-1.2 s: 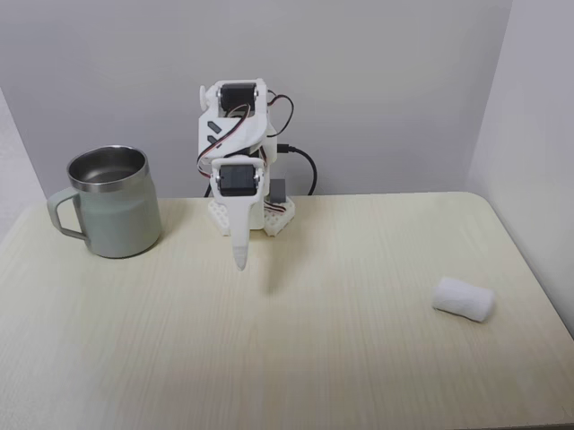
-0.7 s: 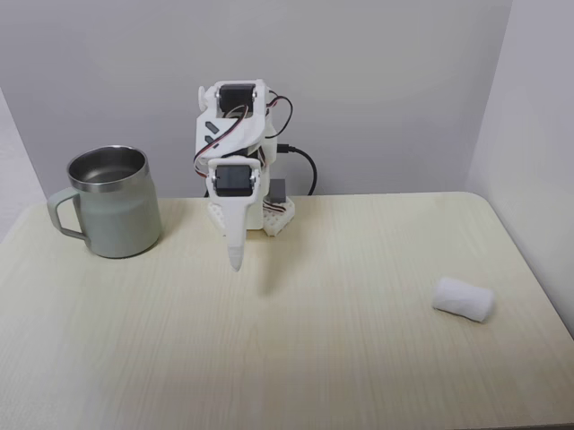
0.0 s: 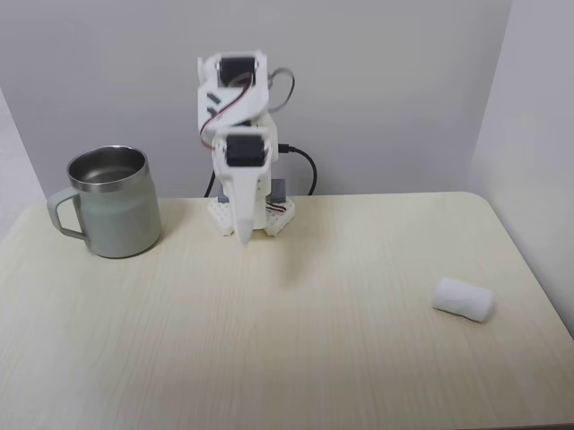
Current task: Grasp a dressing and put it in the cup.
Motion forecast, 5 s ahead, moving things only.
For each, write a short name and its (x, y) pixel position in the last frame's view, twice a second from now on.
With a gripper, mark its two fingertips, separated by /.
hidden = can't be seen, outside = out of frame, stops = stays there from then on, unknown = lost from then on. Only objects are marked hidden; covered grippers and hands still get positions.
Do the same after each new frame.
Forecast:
white rolled gauze dressing: (463, 299) (463, 299) (463, 299) (463, 302) (456, 306) (455, 281) (452, 224) (364, 150) (139, 102) (83, 119) hidden
white robot gripper: (243, 240)/(244, 245) (322, 235)/(357, 230) (400, 267)/(450, 250) (432, 308)/(469, 281) (441, 323)/(465, 296) (448, 296)/(466, 273) (444, 240)/(463, 221) (355, 166)/(376, 163) (142, 113)/(128, 119) (93, 120)/(67, 131) (94, 131)/(60, 141)

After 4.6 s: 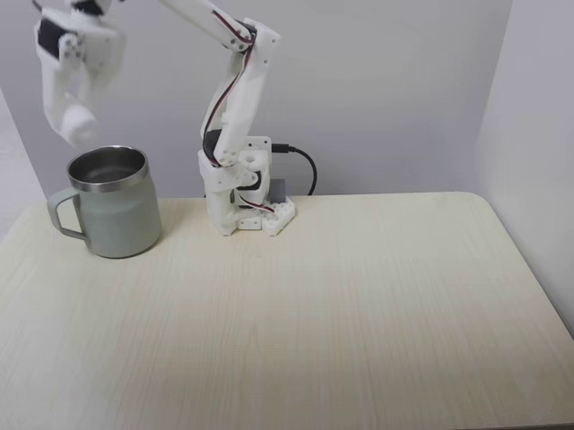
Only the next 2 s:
white robot gripper: (89, 124)/(61, 134) (96, 133)/(60, 143) (102, 142)/(59, 151) (111, 152)/(67, 160) (117, 158)/(74, 167)

